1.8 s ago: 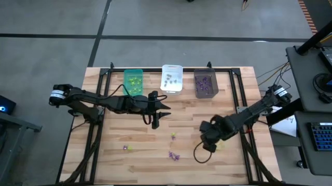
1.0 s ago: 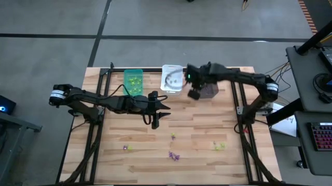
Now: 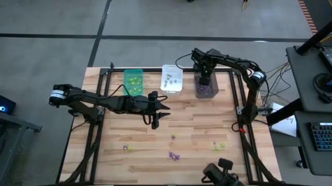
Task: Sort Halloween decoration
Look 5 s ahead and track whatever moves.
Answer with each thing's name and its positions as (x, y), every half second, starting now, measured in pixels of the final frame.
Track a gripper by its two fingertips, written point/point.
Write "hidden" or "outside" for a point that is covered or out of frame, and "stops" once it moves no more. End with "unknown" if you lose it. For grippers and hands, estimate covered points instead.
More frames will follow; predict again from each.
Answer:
robot's left gripper: (170, 109)/(170, 113) (170, 109)/(170, 113) (170, 109)/(170, 113) (170, 109)/(170, 113) (170, 111)/(170, 115) (169, 112)/(169, 116) (166, 115)/(167, 118) (152, 125)/(153, 129) (135, 142)/(135, 146) (132, 145)/(132, 149) (129, 145)/(129, 151)
robot's right gripper: (206, 75)/(206, 75) (204, 79)/(204, 79) (202, 79)/(202, 79) (202, 79)/(202, 78) (203, 75)/(204, 73) (198, 95)/(198, 93) (196, 119)/(196, 117) (191, 123)/(192, 121) (189, 123)/(190, 121) stops

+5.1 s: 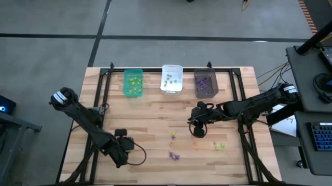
robot's left gripper: (129, 145)/(129, 151) (129, 145)/(130, 151) (130, 146)/(130, 151) (130, 147)/(130, 150) (131, 146)/(131, 149) (139, 132)/(139, 135) (140, 95)/(140, 98) (129, 74)/(130, 75) (128, 74)/(130, 75) (131, 79)/(133, 80) (134, 79)/(135, 81)

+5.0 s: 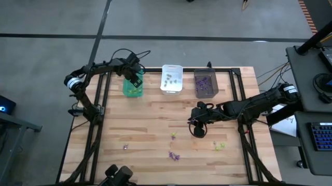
robot's left gripper: (134, 79)/(135, 81) (133, 78)/(136, 81) (143, 81)/(145, 84) (152, 96)/(154, 102) (156, 118)/(156, 124) stops
robot's right gripper: (188, 123)/(188, 121) (188, 123)/(188, 121) (184, 124)/(184, 122) (177, 131)/(177, 129) (173, 138)/(173, 133) (173, 139)/(173, 135) (173, 137)/(173, 136) (173, 137)/(173, 137) (172, 133)/(172, 133) (191, 95)/(191, 95) (206, 80)/(206, 80)

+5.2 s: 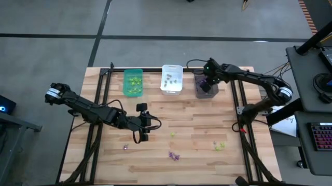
robot's left gripper: (158, 119)/(158, 125) (158, 119)/(158, 125) (159, 120)/(160, 127) (164, 124)/(164, 130) (168, 127)/(168, 133) (172, 131)/(171, 137) (174, 133)/(173, 139) (174, 132)/(173, 137) stops
robot's right gripper: (208, 81)/(208, 81) (207, 84)/(207, 84) (207, 84)/(207, 83) (202, 86)/(203, 85) (196, 107)/(196, 105) (187, 125)/(187, 124) (185, 128)/(185, 127) stops

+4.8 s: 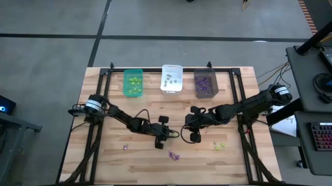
robot's left gripper: (174, 134)/(174, 136) (173, 133)/(173, 136) (175, 131)/(174, 138) (174, 133)/(174, 136) (174, 132)/(174, 134) (168, 125)/(168, 126) (165, 129)/(165, 131) (170, 133)/(170, 134) (171, 134)/(171, 136) stops
robot's right gripper: (184, 128)/(184, 127) (184, 128)/(184, 127) (184, 128)/(184, 127) (184, 128)/(184, 127) (184, 128)/(184, 127) (184, 128)/(184, 127) (183, 127)/(183, 126) (178, 134)/(178, 133) stops

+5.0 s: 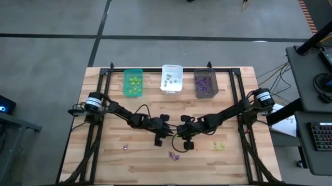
green decoration: (173, 135) (174, 135) (175, 134) (175, 134) (175, 134) hidden hidden hidden hidden (142, 88) (133, 82)
robot's left gripper: (173, 134)/(173, 135) (173, 135)/(173, 136) (173, 135)/(173, 136) (173, 135)/(173, 136) (173, 135)/(173, 136) (173, 135)/(173, 136) (173, 135)/(173, 136) (166, 131)/(166, 132) (152, 114)/(152, 115) (138, 103)/(138, 104) (135, 102)/(135, 103)
robot's right gripper: (177, 136)/(177, 134) (178, 138)/(178, 136) (176, 131)/(176, 130) (175, 131)/(175, 130) (177, 136)/(177, 131) (177, 137)/(177, 133) (177, 134)/(177, 134) (174, 128)/(174, 128) (159, 103)/(159, 103) (142, 87)/(142, 87) (133, 80)/(133, 80)

